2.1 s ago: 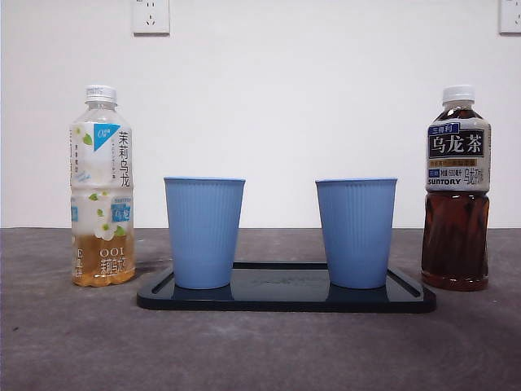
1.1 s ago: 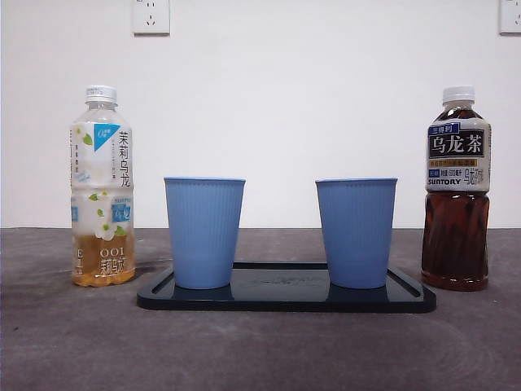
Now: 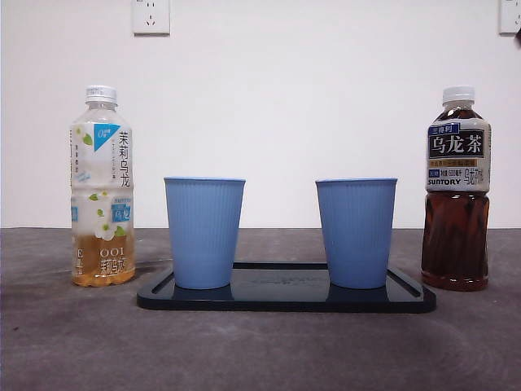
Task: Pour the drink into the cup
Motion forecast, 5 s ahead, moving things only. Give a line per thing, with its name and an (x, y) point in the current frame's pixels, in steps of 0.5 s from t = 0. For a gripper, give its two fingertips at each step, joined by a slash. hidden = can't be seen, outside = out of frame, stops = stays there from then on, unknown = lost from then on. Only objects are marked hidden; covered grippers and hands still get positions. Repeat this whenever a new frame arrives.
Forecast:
dark oolong tea bottle: (457, 191) (457, 191) (457, 191) (458, 191) (467, 190) (482, 164) (494, 97) (493, 81) (475, 92) (470, 114) (465, 108)
right gripper: (516, 37)/(519, 65) (459, 160)/(519, 178) (427, 197)/(498, 209) (426, 208)/(490, 217) (434, 202)/(487, 210) (453, 178)/(507, 177) (486, 123)/(517, 109) (511, 112)/(519, 102) (505, 117)/(519, 110) (501, 132)/(519, 122) (489, 130)/(515, 117)

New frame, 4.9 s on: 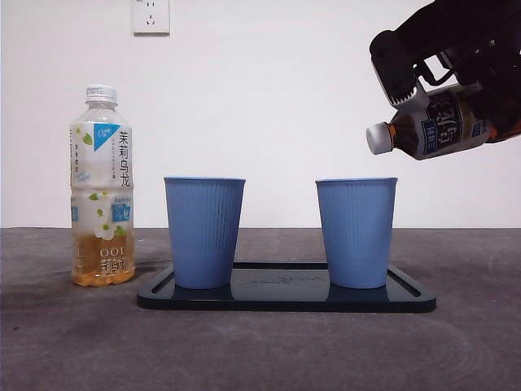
dark oolong tea bottle: (470, 115) (452, 93) (458, 106) (445, 153) (440, 182) (445, 191) stops
left gripper: outside outside outside outside outside outside outside (80, 118)/(10, 151) (112, 188)/(41, 204) (131, 213)/(66, 222) (126, 215)/(71, 221)
right gripper: (500, 134)/(519, 123) (463, 120)/(500, 102) (436, 125)/(490, 111) (419, 168)/(475, 167) (411, 194)/(467, 196) (410, 208)/(474, 209) (436, 205)/(497, 204) (447, 129)/(511, 146) (473, 60)/(519, 85) (489, 34)/(519, 60) (490, 32)/(519, 59)

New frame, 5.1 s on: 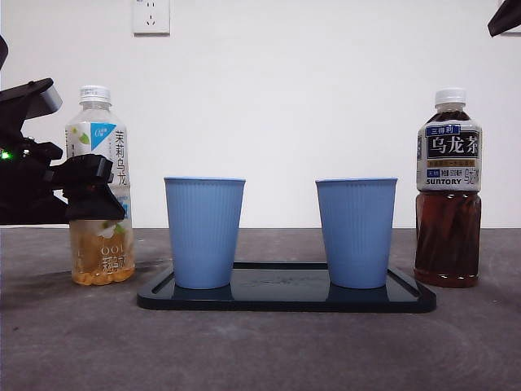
white-labelled jasmine tea bottle: (99, 188) (76, 143) (44, 87) (56, 92) (66, 119) (72, 134) (96, 116) (93, 47) (95, 72) (102, 170) (100, 188)
left gripper: (125, 216)/(72, 221) (92, 174)/(42, 166) (24, 116)/(0, 106) (24, 116)/(0, 111) (36, 141)/(12, 134) (40, 153)/(17, 145) (76, 127)/(41, 123) (94, 67)/(57, 54) (107, 93)/(66, 95) (115, 191)/(73, 196) (116, 207)/(72, 212)

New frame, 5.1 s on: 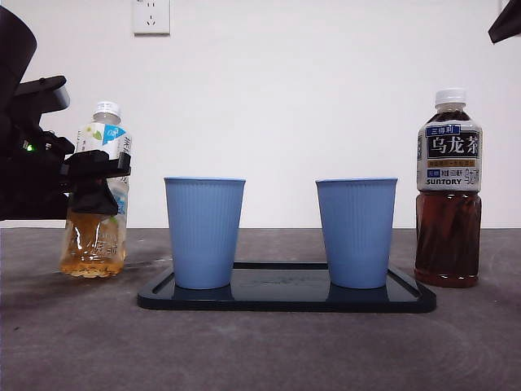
white-labelled jasmine tea bottle: (99, 193) (90, 190) stops
left gripper: (116, 212)/(72, 217) (118, 233)/(64, 238) (97, 223)/(33, 228) (43, 140)/(11, 156) (6, 79)/(0, 105) (3, 75)/(0, 102) outside outside outside outside outside
right gripper: (490, 38)/(519, 65) (490, 38)/(519, 65) (490, 38)/(519, 65) (506, 58)/(519, 84) (516, 67)/(519, 92) (511, 55)/(519, 81) (511, 55)/(519, 81) (511, 55)/(519, 81) (511, 54)/(519, 81) (510, 54)/(519, 80) outside

